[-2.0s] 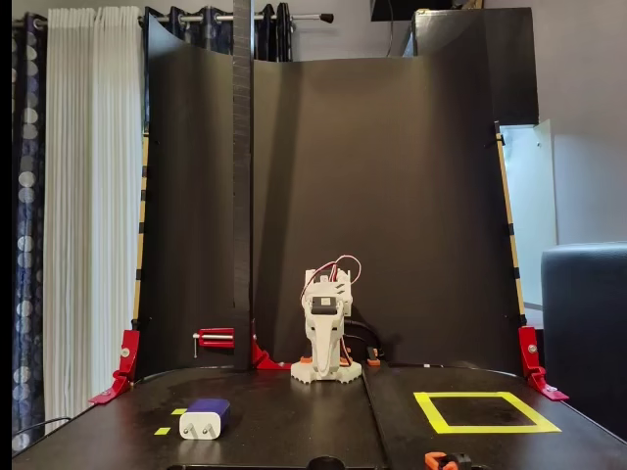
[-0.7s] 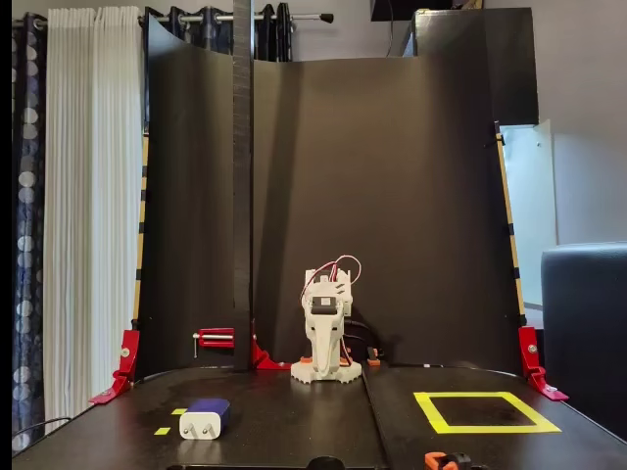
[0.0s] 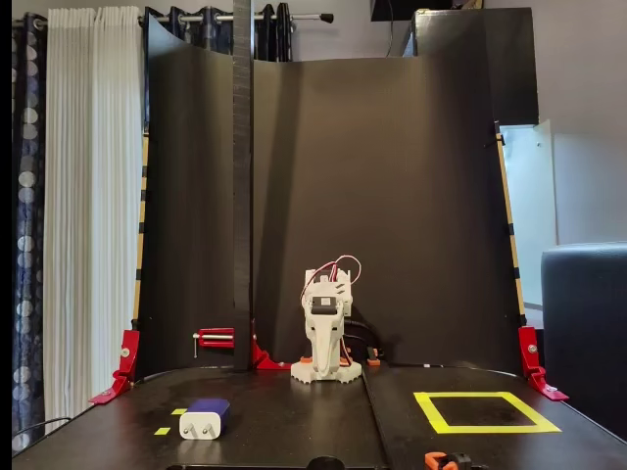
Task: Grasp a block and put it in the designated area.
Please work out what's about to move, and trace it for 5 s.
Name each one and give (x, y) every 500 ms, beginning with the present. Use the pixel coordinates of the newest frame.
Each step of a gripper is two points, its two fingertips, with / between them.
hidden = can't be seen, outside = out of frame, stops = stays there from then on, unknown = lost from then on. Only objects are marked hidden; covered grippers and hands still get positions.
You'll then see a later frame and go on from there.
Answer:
gripper: (326, 378)/(326, 378) (326, 378)/(326, 378) (326, 378)/(326, 378) (326, 378)/(326, 378) (313, 375)/(313, 375) (301, 340)/(301, 340) (286, 327)/(286, 327) (253, 336)/(253, 336) (216, 354)/(216, 354) (192, 382)/(192, 382) (191, 393)/(202, 394)

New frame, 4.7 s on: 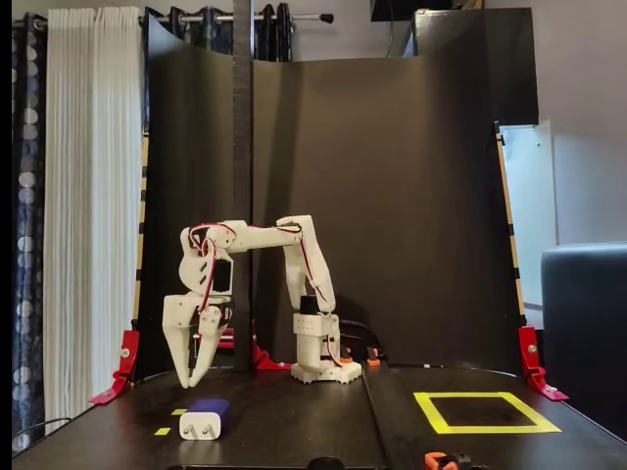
gripper: (189, 388)/(189, 388) (192, 398)/(228, 398) (188, 408)/(234, 409) (187, 428)/(233, 428) (182, 439)/(229, 440) (183, 441)/(215, 441) (183, 440)/(215, 441) (202, 392)/(233, 392) (198, 391)/(229, 392) (195, 397)/(226, 399) (196, 403)/(224, 405)

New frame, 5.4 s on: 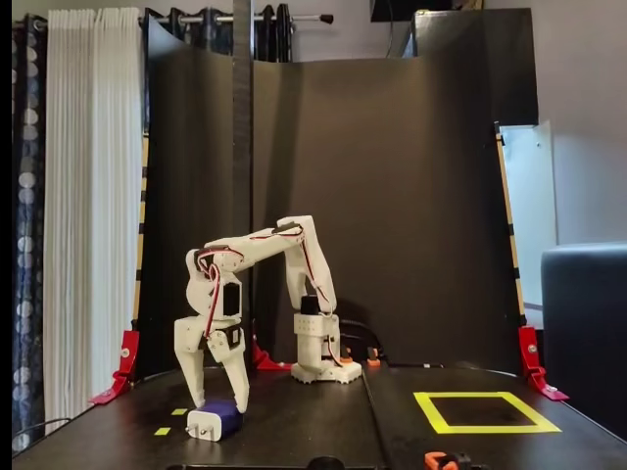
blue and white charger block: (215, 420) (213, 420) (212, 419) (238, 392) (272, 362) (354, 362) (411, 365) (440, 369) (457, 382) (463, 398) (465, 399)
gripper: (203, 414)/(230, 416) (200, 433)/(228, 436) (200, 434)/(226, 437) (217, 398)/(244, 400) (263, 369)/(291, 370) (335, 374)/(364, 374) (395, 375)/(423, 375) (431, 377)/(457, 376) (443, 390)/(469, 390) (449, 412)/(475, 412) (448, 416)/(476, 416)

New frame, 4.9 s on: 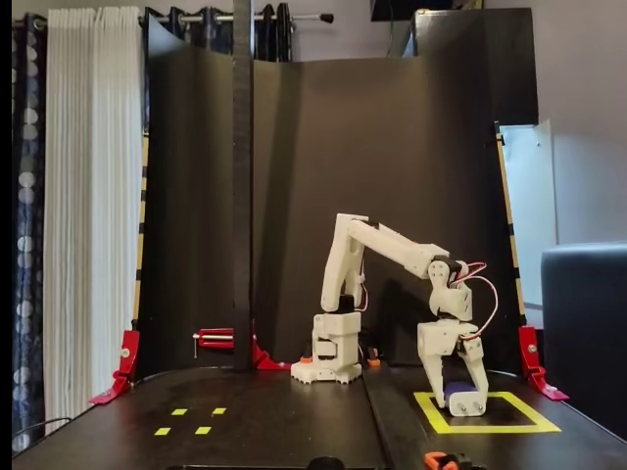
gripper: (448, 415)/(474, 416) (448, 416)/(486, 416) (440, 379)/(479, 379) (430, 355)/(468, 355) (430, 353)/(430, 353) (400, 319)/(400, 319) (340, 287)/(340, 287) (327, 288)/(327, 288) (326, 339)/(326, 338) (326, 372)/(327, 372) (327, 377)/(327, 377)

